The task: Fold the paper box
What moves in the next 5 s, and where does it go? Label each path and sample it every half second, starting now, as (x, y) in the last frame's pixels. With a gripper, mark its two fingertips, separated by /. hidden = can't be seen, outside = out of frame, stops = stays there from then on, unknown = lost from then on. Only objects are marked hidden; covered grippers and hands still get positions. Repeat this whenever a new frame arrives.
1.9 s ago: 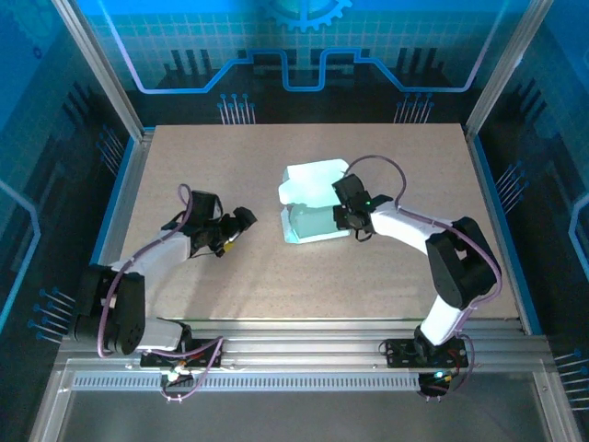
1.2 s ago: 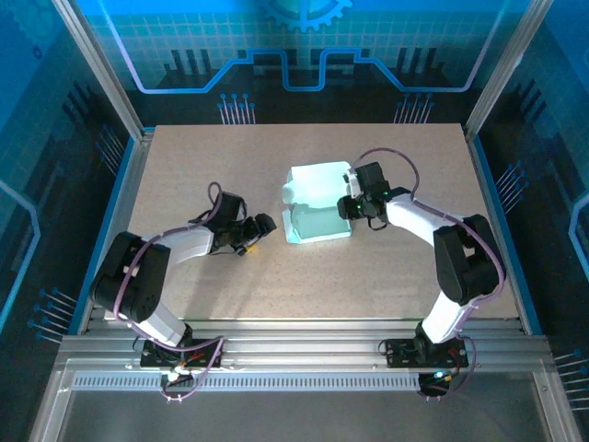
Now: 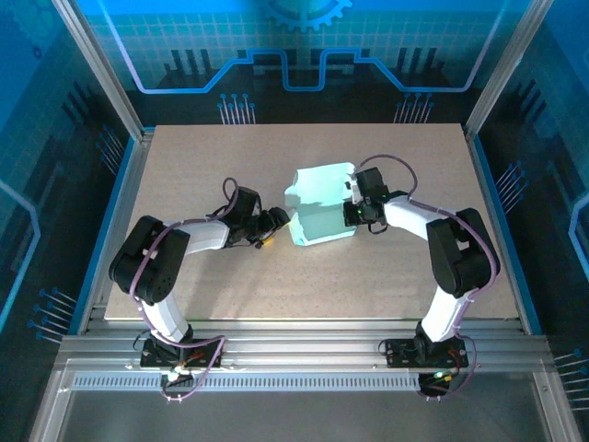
robot's left gripper: (273, 236)/(288, 222) (300, 228)/(307, 221) (289, 235)/(300, 224) (284, 224)/(289, 213) (290, 220)/(293, 214) (295, 221)/(297, 217) (297, 227)/(300, 223) (295, 228)/(300, 226) (296, 226)/(296, 225) stops

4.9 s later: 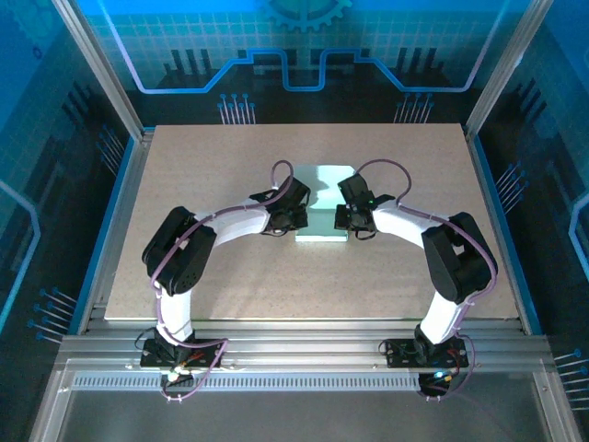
mint green paper box: (322, 203) (321, 204) (319, 205) (315, 207) (311, 208) stops
robot's left gripper: (297, 223)/(297, 223) (294, 227)/(297, 227) (292, 230)/(294, 230) (289, 232)/(298, 231) (279, 231)/(301, 227) (267, 237)/(295, 230) (252, 231)/(279, 222) (248, 187)/(278, 196) (267, 172)/(289, 190) (272, 185)/(288, 198) (270, 185)/(284, 196)
robot's right gripper: (344, 221)/(344, 221) (343, 220)/(344, 220) (341, 221)/(342, 221) (339, 222)/(340, 222) (334, 224)/(335, 224) (331, 223)/(338, 224) (325, 212)/(343, 213) (347, 188)/(362, 181) (338, 185)/(348, 173) (330, 189)/(334, 182) (333, 192)/(335, 188)

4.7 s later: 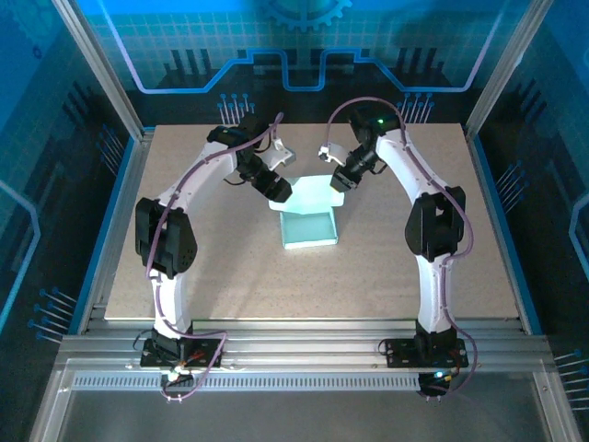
mint green paper box: (308, 210) (308, 211) (307, 211) (306, 212) (306, 211) (306, 209) (304, 202) (304, 199) (303, 202) (303, 207) (302, 213)
robot's left gripper: (271, 185)/(286, 198) (270, 186)/(284, 196) (271, 187)/(282, 196) (270, 195)/(277, 201) (275, 197)/(276, 198) (275, 196)/(275, 196) (278, 186)/(278, 186) (280, 181)/(280, 181) (281, 185)/(281, 185) (277, 198)/(278, 198) (276, 208)/(277, 208)
robot's right gripper: (332, 189)/(334, 186) (334, 190)/(335, 190) (334, 191)/(334, 190) (334, 191)/(334, 191) (333, 191)/(333, 190) (331, 186)/(331, 185) (333, 186)/(334, 186) (332, 184)/(333, 184) (331, 185)/(332, 185) (327, 198)/(328, 198) (325, 212)/(326, 212)

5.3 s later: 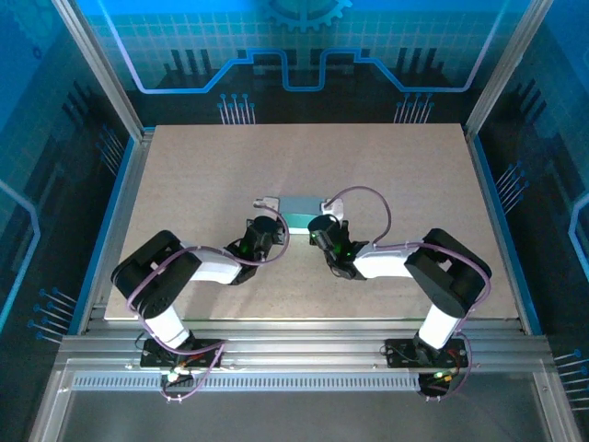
mint green paper box: (301, 215) (302, 216) (306, 218) (311, 220) (315, 221) (316, 221) (314, 222) (315, 222) (313, 222) (312, 222) (309, 218)
robot's left gripper: (275, 212)/(275, 213) (275, 217)/(275, 217) (282, 217)/(282, 217) (287, 218)/(287, 218) (286, 219)/(291, 221) (283, 221)/(295, 225) (274, 234)/(299, 253) (269, 216)/(293, 220) (280, 216)/(290, 213) (284, 219)/(288, 218) (281, 218)/(283, 217)
robot's right gripper: (323, 218)/(324, 218) (320, 222)/(323, 222) (308, 237)/(332, 227) (331, 230)/(355, 221) (322, 203)/(346, 209) (322, 218)/(345, 224) (322, 221)/(345, 227) (323, 221)/(342, 226) (321, 221)/(340, 226) (324, 220)/(344, 226) (333, 222)/(352, 231)

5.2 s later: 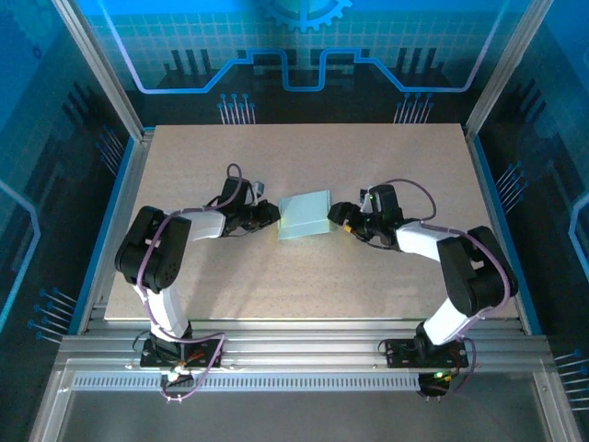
mint green paper box: (306, 215) (298, 205) (297, 205) (306, 200) (316, 194) (325, 189) (324, 191) (323, 193) (323, 194) (319, 196) (309, 207)
robot's left gripper: (277, 218)/(280, 217) (274, 217)/(277, 216) (274, 219)/(277, 217) (267, 221)/(284, 214) (247, 193)/(273, 200) (253, 191)/(276, 217) (282, 195)/(293, 219) (294, 193)/(303, 215) (299, 197)/(304, 209) (298, 201)/(303, 212) (295, 214)/(302, 228)
robot's right gripper: (329, 215)/(344, 226) (319, 198)/(330, 210) (319, 196)/(325, 202) (321, 199)/(327, 205) (333, 197)/(339, 204) (353, 183)/(356, 191) (354, 184)/(356, 193) (354, 186)/(355, 196) (353, 189)/(354, 198) (354, 186)/(357, 203) (374, 178)/(389, 184)

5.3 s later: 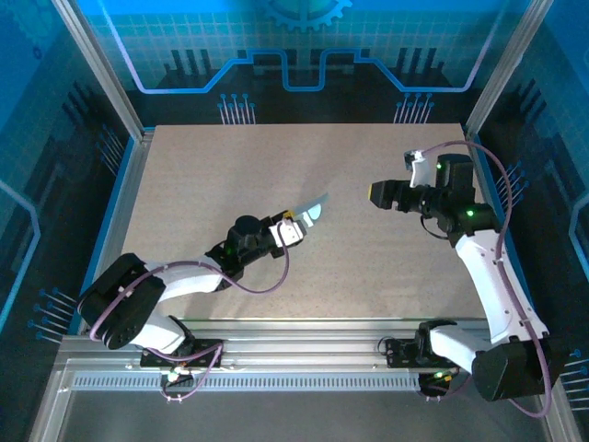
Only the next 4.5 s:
mint green paper box: (303, 215) (303, 221) (306, 229) (306, 231) (307, 232) (308, 233) (309, 236) (310, 239) stops
robot's left gripper: (295, 217)/(301, 229) (289, 220)/(296, 231) (287, 230)/(295, 240) (289, 233)/(296, 244) (289, 233)/(296, 244) (288, 234)/(295, 245) (291, 235)/(298, 247) (291, 243)/(298, 254) (294, 243)/(300, 254) (297, 241)/(303, 252)
robot's right gripper: (371, 189)/(391, 189) (361, 197)/(380, 195) (342, 211)/(358, 205) (334, 216)/(349, 209) (329, 213)/(337, 207) (335, 214)/(335, 214) (339, 215)/(339, 214) (335, 217)/(336, 216) (339, 217)/(340, 217) (343, 219)/(343, 219)

